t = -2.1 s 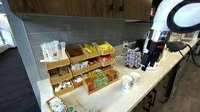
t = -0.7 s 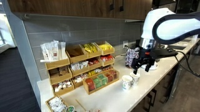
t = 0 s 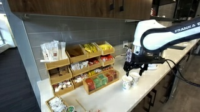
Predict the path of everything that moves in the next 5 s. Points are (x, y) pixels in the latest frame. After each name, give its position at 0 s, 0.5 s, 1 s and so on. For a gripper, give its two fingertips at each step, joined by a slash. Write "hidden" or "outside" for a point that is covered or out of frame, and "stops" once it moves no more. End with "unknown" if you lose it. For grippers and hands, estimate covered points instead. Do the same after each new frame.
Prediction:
gripper: (140, 75)/(128, 76) (140, 75)/(128, 76) (140, 75)/(128, 76) (136, 79)/(124, 78) (130, 82)/(120, 79) (131, 81)/(120, 78) (134, 80)/(124, 77) (135, 84)/(124, 81) (135, 86)/(124, 83) (136, 87)/(125, 84) (137, 90)/(125, 88)

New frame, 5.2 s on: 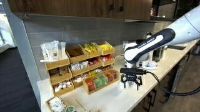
white patterned paper cup: (123, 85) (122, 88) (121, 91) (119, 92) (114, 92) (112, 91) (115, 92) (116, 92) (115, 92) stops
gripper: (138, 90)/(126, 88) (141, 91)/(129, 91) (143, 91)/(130, 91) (137, 88)/(125, 88) (123, 86)/(111, 84) (121, 86)/(110, 83) (118, 87)/(107, 84) (118, 84)/(108, 83) (118, 85)/(107, 83) (118, 84)/(108, 82) (120, 85)/(110, 83)

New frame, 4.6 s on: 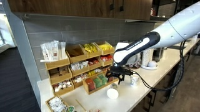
white patterned paper cup: (113, 92) (114, 92) (115, 92) (116, 92) (118, 91) (119, 89) (119, 89) (118, 87) (117, 86) (116, 85) (115, 84)
gripper: (118, 84)/(108, 82) (120, 85)/(110, 84) (120, 88)/(110, 87) (121, 90)/(112, 89) (120, 89)/(115, 89) (119, 87)/(114, 87) (118, 86)/(114, 87) (117, 85)/(114, 86) (114, 84)/(112, 85) (114, 83)/(112, 84) (113, 81)/(111, 82)

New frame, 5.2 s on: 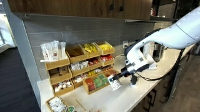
gripper: (112, 80)/(110, 81) (113, 81)/(111, 82) (113, 81)/(111, 83) (115, 81)/(112, 84) (117, 82)/(114, 86) (118, 83)/(115, 88) (118, 84)/(115, 88) (116, 84)/(115, 85) (116, 83)/(114, 86) (115, 83)/(114, 85) (117, 83)/(115, 87)

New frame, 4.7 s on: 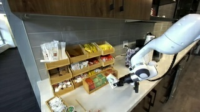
white patterned paper cup: (112, 81) (114, 83) (116, 84) (116, 86) stops
gripper: (115, 83)/(114, 86) (117, 84)/(115, 89) (118, 85)/(115, 91) (120, 83)/(118, 90) (122, 78)/(120, 85) (122, 77)/(120, 85) (128, 71)/(126, 78) (134, 64)/(130, 70) (137, 63)/(132, 67) (136, 67)/(131, 71) (135, 69)/(130, 73)

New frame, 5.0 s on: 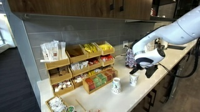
white patterned paper cup: (134, 79) (130, 78) (127, 80) (129, 82) (130, 80) (130, 78) (129, 75) (129, 73) (129, 75) stops
gripper: (135, 69)/(130, 73) (132, 72)/(128, 77) (131, 73)/(127, 79) (136, 79)/(133, 85) (141, 80)/(138, 87) (142, 80)/(139, 87) (143, 82)/(141, 90) (144, 83)/(143, 91) (144, 83)/(143, 91) (143, 83)/(142, 91) (143, 85)/(142, 93)

